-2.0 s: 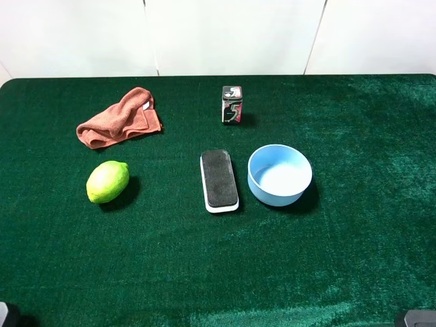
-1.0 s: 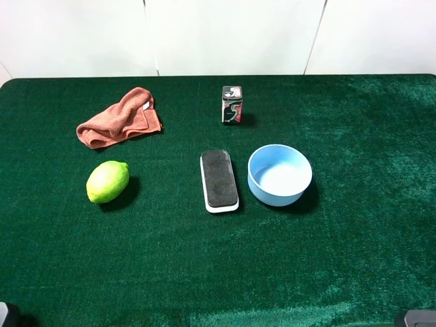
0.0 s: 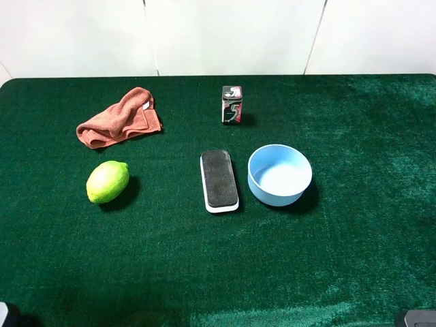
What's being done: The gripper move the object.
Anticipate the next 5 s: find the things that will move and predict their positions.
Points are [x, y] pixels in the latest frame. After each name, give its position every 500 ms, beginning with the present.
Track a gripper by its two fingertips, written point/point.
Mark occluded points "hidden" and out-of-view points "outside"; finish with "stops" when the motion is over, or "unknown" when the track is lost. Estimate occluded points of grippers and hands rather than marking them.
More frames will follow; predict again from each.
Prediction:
green lime: [108, 182] [108, 182] [108, 182] [108, 182] [108, 182] [108, 182] [108, 182] [107, 183] [106, 183] [107, 172] [117, 140]
black robot gripper: outside [15, 179]/[0, 153] [43, 183]/[6, 155] [75, 178]/[31, 145] [103, 185]/[61, 155] [121, 190]/[81, 164] [125, 194]/[89, 170] [121, 194]/[94, 174] [121, 194]/[94, 175] [123, 184]/[94, 165] [135, 153]/[103, 136]

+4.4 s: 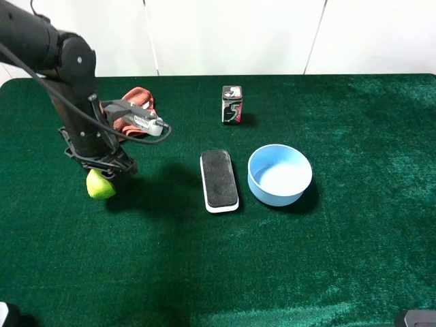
green lime: [106, 176] [116, 144] [126, 112] [156, 81] [205, 60] [243, 64] [270, 66] [281, 75] [281, 88] [279, 96] [279, 104]
black robot gripper: [121, 187]/[93, 169] [134, 157]/[101, 140] [146, 126]/[110, 110] [176, 95]/[139, 81] [225, 73]/[188, 60] [261, 75]/[228, 64] [285, 78]/[256, 67] [292, 88]/[268, 75] [291, 101]/[268, 86] [290, 108]/[266, 93] [292, 111]/[262, 91]

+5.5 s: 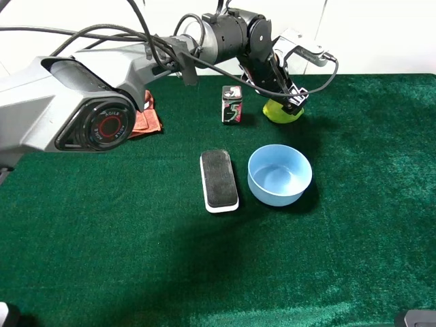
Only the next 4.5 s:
black robot gripper: [294, 114]/[258, 87] [293, 107]/[255, 80] [287, 85]/[248, 60] [279, 66]/[235, 39] [275, 41]/[225, 14] [208, 47]/[152, 10] [118, 50]/[37, 0] outside outside outside

